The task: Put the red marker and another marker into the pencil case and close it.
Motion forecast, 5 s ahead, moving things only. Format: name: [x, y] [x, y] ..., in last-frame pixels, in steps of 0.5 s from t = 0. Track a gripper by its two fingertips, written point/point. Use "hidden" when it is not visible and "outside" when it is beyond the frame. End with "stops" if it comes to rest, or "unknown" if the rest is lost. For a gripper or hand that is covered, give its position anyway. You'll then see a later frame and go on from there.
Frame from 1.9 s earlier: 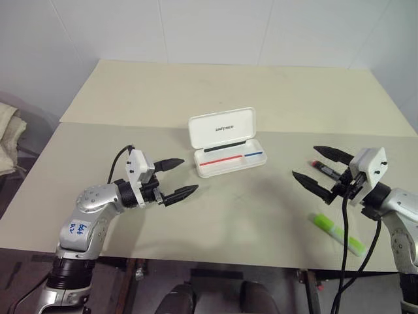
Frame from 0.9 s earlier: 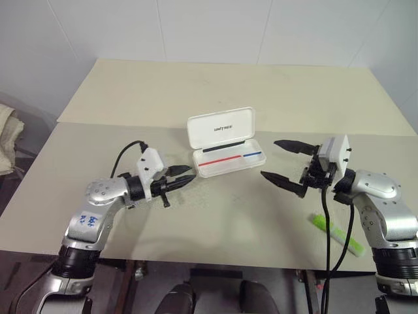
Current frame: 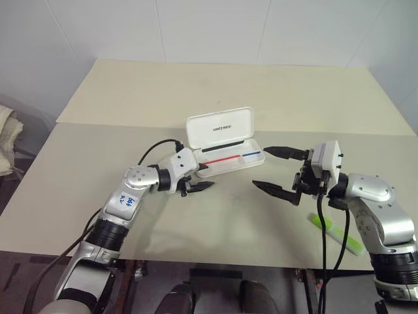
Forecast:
white pencil case: [225, 142] [223, 140] [222, 138] [245, 172] [246, 178] [246, 178] [246, 178] [246, 178] [246, 178] [243, 178] [240, 178]
red and black marker: hidden hidden hidden [336, 176] [336, 176] [336, 176] [336, 176] [336, 176] [336, 176] [334, 175] [326, 177]
left gripper: [208, 167]/[215, 183] [211, 169]/[214, 176] [214, 171]/[216, 175] [223, 197]/[224, 201] [223, 203]/[223, 209] [223, 200]/[225, 217] [222, 198]/[227, 221] [224, 186]/[228, 210] [215, 167]/[219, 194] [200, 149]/[206, 180] [196, 147]/[203, 177]
right gripper: [263, 149]/[252, 181] [266, 152]/[257, 184] [268, 154]/[261, 187] [272, 153]/[266, 187] [273, 158]/[266, 191] [274, 155]/[267, 188] [275, 152]/[267, 185] [297, 141]/[286, 170] [323, 152]/[311, 172] [328, 163]/[316, 179] [318, 171]/[314, 178]

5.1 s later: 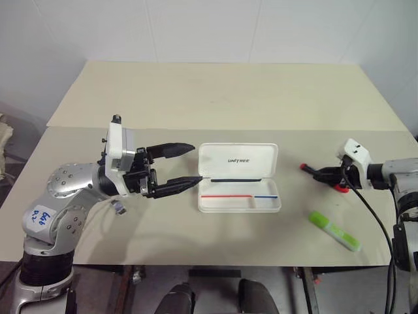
red and black marker: [325, 178] [319, 147] [285, 158] [251, 172] [230, 184] [233, 184] [233, 184] [233, 184] [230, 184] stops
green highlighter: [335, 231] [331, 230] [331, 230] [331, 230] [332, 230] [336, 230] [336, 230] [336, 230] [328, 230] [309, 196] [259, 184]
left gripper: [195, 148]/[203, 177] [193, 155]/[198, 184] [182, 165]/[189, 191] [175, 169]/[184, 193] [174, 172]/[183, 196] [182, 172]/[190, 197] [195, 177]/[203, 202] [196, 175]/[203, 200] [192, 171]/[199, 196] [187, 169]/[194, 195] [179, 172]/[186, 197]
right gripper: [315, 172]/[313, 177] [313, 139]/[308, 148] [278, 150]/[275, 162] [243, 166]/[243, 178] [224, 171]/[227, 193] [251, 171]/[254, 206] [317, 190]/[310, 222] [341, 217]/[332, 245] [335, 227]/[328, 241] [315, 192]/[310, 204] [264, 179]/[263, 193]

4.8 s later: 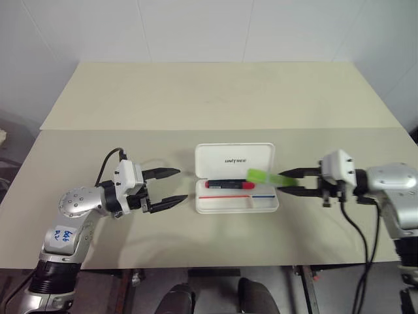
green highlighter: [273, 179] [232, 194] [217, 200] [217, 202] [218, 205] stops
small purple eraser: [116, 210] hidden hidden hidden hidden [116, 210] [114, 212] [113, 213] [108, 196] [130, 174] [170, 164]
left gripper: [181, 171]/[188, 196] [175, 175]/[183, 200] [170, 176]/[180, 200] [163, 175]/[174, 198] [151, 174]/[166, 194] [112, 182]/[138, 185] [105, 203]/[122, 200] [108, 210]/[119, 208] [105, 196]/[113, 193] [126, 175]/[135, 176] [167, 164]/[174, 170]
right gripper: [278, 174]/[276, 188] [236, 188]/[237, 202] [221, 187]/[224, 205] [225, 177]/[230, 204] [231, 165]/[237, 202] [241, 151]/[245, 186] [242, 142]/[246, 177] [239, 141]/[244, 177] [238, 148]/[243, 183] [254, 147]/[254, 181] [283, 150]/[278, 182]

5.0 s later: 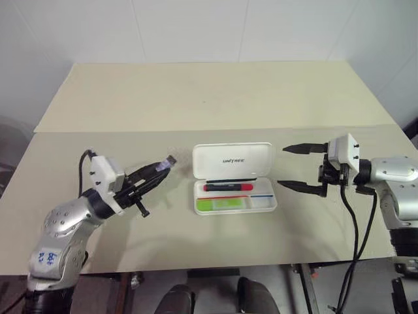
white pencil case: [234, 178] [234, 178] [234, 178] [234, 178] [234, 178] [234, 178] [233, 178] [232, 177] [232, 177] [234, 185] [240, 192]
small purple eraser: [166, 164] [226, 176] [252, 193] [263, 196] [264, 200] [263, 203] [261, 201] [259, 200] [259, 200] [259, 200] [263, 202]
left gripper: [163, 163]/[170, 169] [225, 173]/[230, 181] [249, 192]/[253, 198] [260, 192]/[264, 200] [266, 191]/[270, 208] [264, 178]/[269, 205] [221, 170]/[227, 192] [184, 159]/[188, 168] [186, 143]/[187, 145] [204, 151]/[206, 154] [228, 180]/[229, 183]
right gripper: [282, 150]/[277, 182] [300, 157]/[291, 189] [313, 167]/[304, 200] [311, 168]/[301, 201] [309, 166]/[298, 200] [304, 163]/[293, 196] [295, 160]/[285, 192] [287, 157]/[279, 187] [282, 154]/[275, 185] [281, 155]/[273, 187] [288, 152]/[278, 183]

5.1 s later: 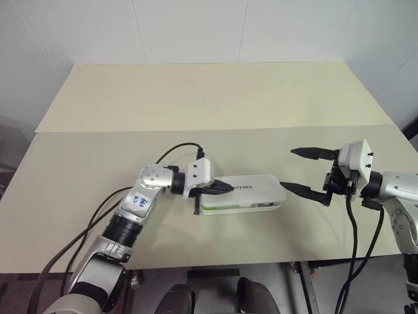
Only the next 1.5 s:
left gripper: [233, 187]/[234, 189] [235, 192]/[237, 195] [217, 183]/[219, 188] [193, 177]/[198, 189]
right gripper: [290, 151]/[280, 183] [291, 160]/[282, 191] [284, 159]/[277, 190] [278, 154]/[272, 185]

